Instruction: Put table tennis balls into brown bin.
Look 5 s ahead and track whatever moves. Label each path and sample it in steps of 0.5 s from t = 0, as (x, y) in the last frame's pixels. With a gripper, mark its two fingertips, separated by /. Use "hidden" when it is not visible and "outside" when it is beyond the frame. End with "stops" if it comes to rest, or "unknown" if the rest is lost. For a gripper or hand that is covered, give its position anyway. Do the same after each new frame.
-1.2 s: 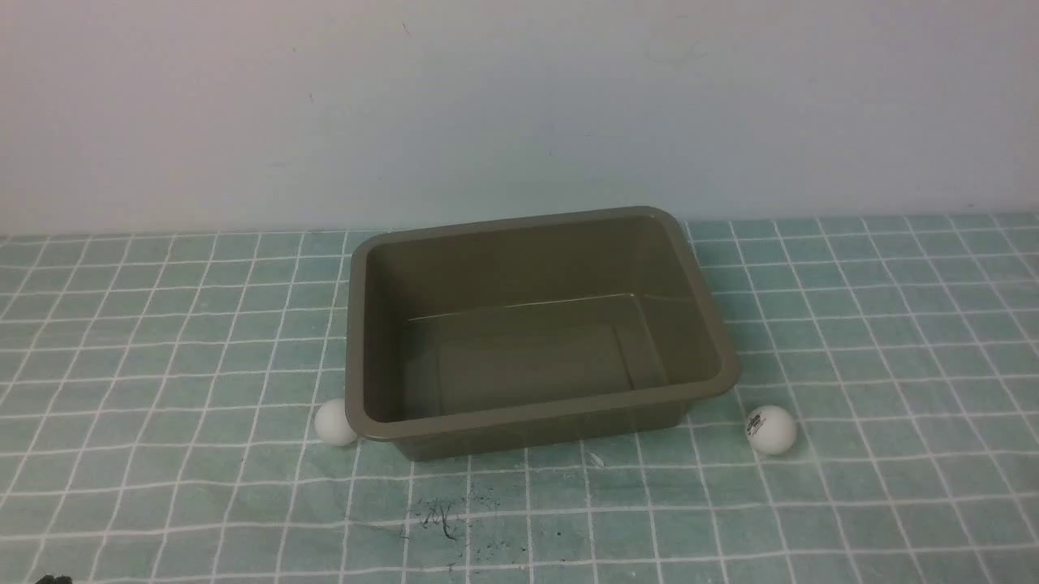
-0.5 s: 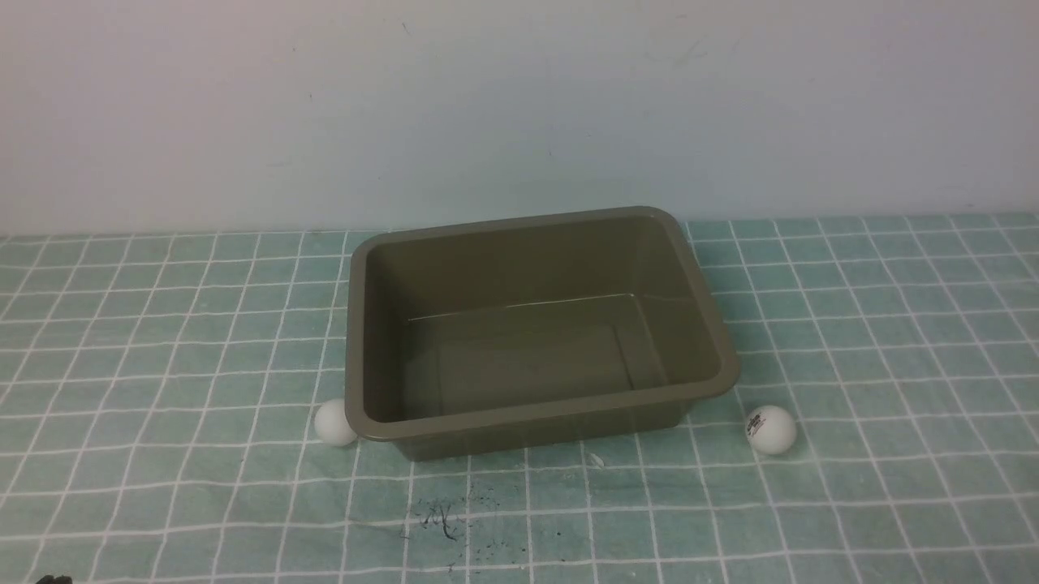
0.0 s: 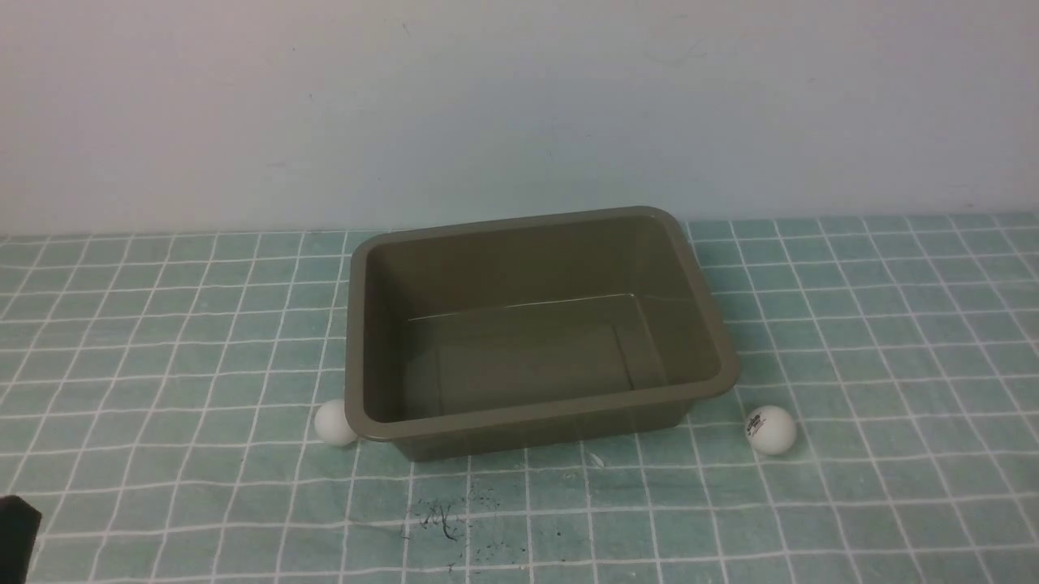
white table tennis ball: (771, 430) (771, 430) (771, 430) (771, 430) (771, 430) (787, 428) hidden (573, 367) (510, 341) (471, 338) (466, 374)
robot's left gripper: (28, 521)/(28, 521) outside (112, 414)/(112, 414) (261, 412)/(261, 412) (248, 390)/(249, 390) (244, 390)/(250, 391) (253, 390)/(262, 391) (295, 411)/(349, 421) (309, 419)/(365, 424) (270, 385)/(310, 389) (387, 259)/(428, 266)
robot's right gripper: outside outside outside (1006, 370)/(1008, 370) (796, 380)/(836, 377) (753, 433)/(795, 434) (699, 279)/(741, 275) (588, 260)/(656, 247) (616, 172)/(689, 158) (798, 105)/(849, 90) outside

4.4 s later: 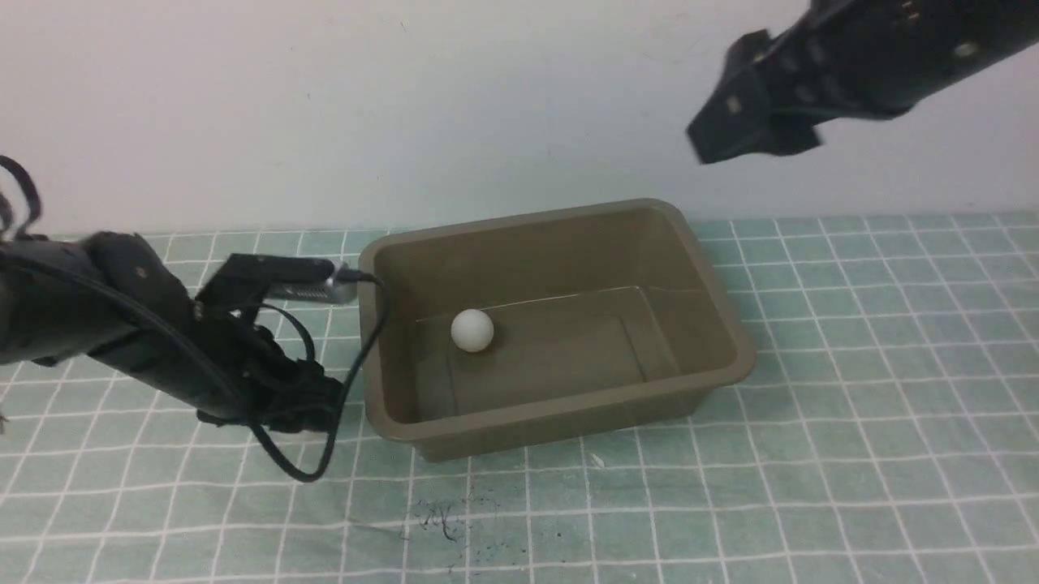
white table tennis ball: (472, 331) (467, 367) (458, 397) (438, 404) stops
white table tennis ball: hidden hidden (547, 382) (641, 365) (650, 332) (641, 313) (640, 319) (640, 325) (641, 330) (639, 328) (635, 321)
robot's left gripper: (292, 418)/(331, 423) (345, 257)/(387, 263) (419, 320)/(478, 331) (349, 297)/(350, 297) (156, 398)/(157, 398) outside (68, 542)/(69, 542) outside stops
robot's right gripper: (708, 135)/(771, 117) outside outside outside outside outside outside outside outside outside outside

